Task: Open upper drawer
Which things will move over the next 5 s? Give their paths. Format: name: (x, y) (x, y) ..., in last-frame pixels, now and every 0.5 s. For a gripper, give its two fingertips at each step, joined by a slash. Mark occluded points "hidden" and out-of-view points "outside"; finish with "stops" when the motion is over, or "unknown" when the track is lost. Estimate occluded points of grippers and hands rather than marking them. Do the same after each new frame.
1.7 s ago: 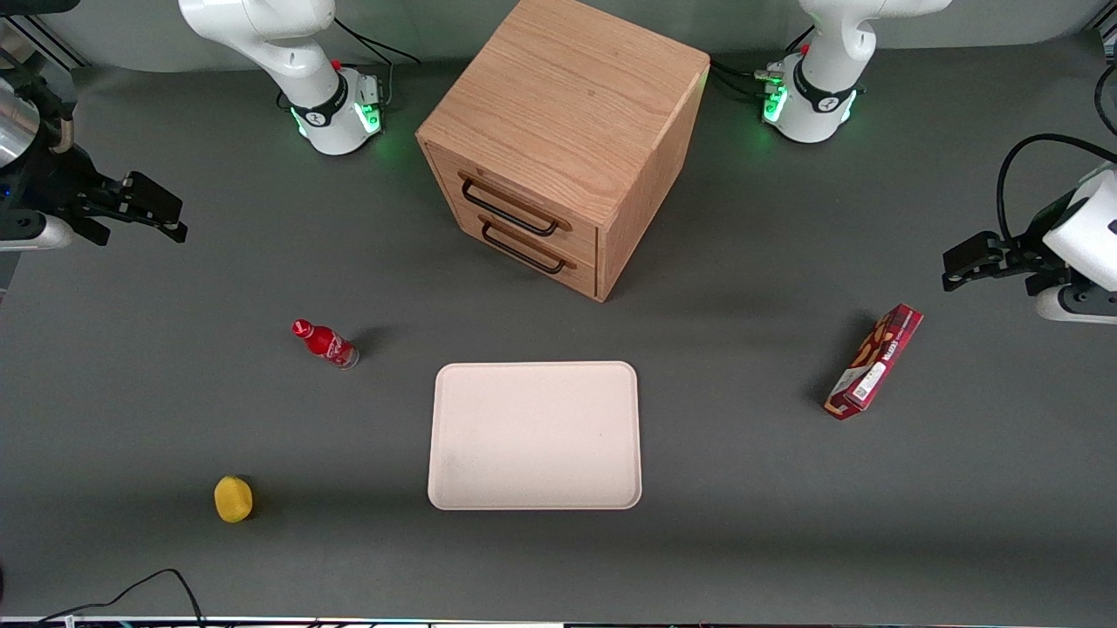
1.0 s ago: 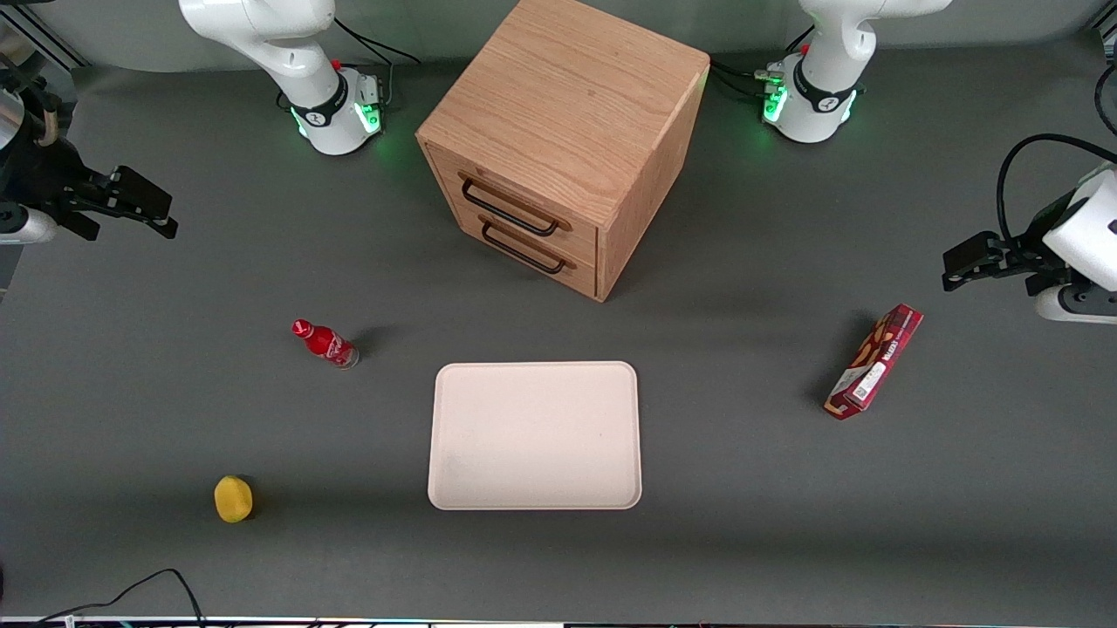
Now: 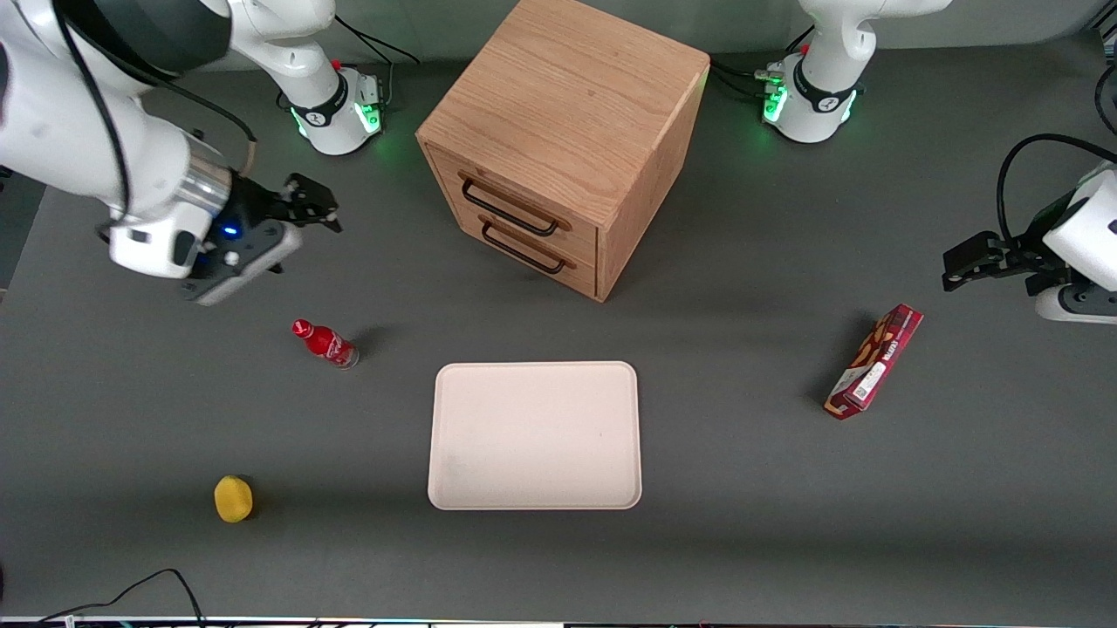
gripper: (279, 265)/(334, 228) (345, 282)/(387, 235) (410, 276)/(445, 225) (451, 277)/(483, 228) (472, 269)/(503, 221) (480, 257)/(511, 211) (483, 257)/(513, 212) (486, 258)/(517, 214) (491, 261)/(521, 217) stops

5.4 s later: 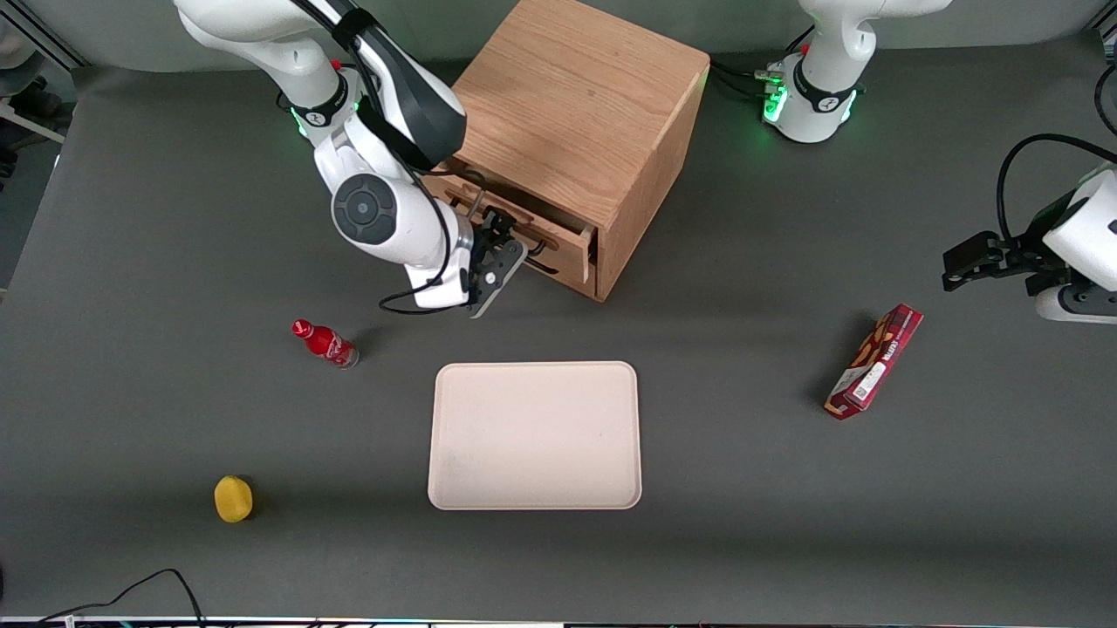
wooden upper drawer with black handle: (543, 157) (534, 170) (525, 184) (516, 198) (509, 210) (501, 223) (492, 237) (483, 250) (478, 258) stops
gripper: (476, 281)/(508, 239) (464, 292)/(498, 251) (454, 311)/(488, 270) (443, 329)/(479, 289) (435, 342)/(472, 302) (423, 358)/(461, 318) (414, 368)/(453, 328) (396, 383)/(436, 344) (388, 389)/(428, 350) (379, 388)/(420, 349) (369, 386)/(412, 344)

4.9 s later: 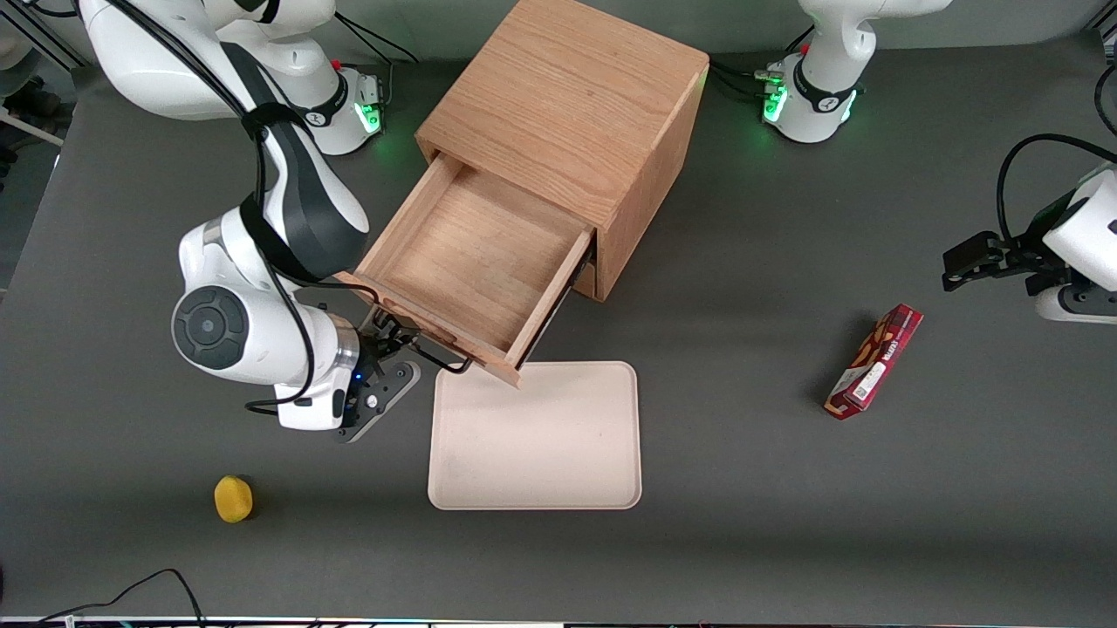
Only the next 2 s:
gripper: (372, 387)/(414, 346) (361, 372)/(404, 328) (300, 315)/(356, 275) (211, 248)/(277, 219) (133, 201)/(203, 185)

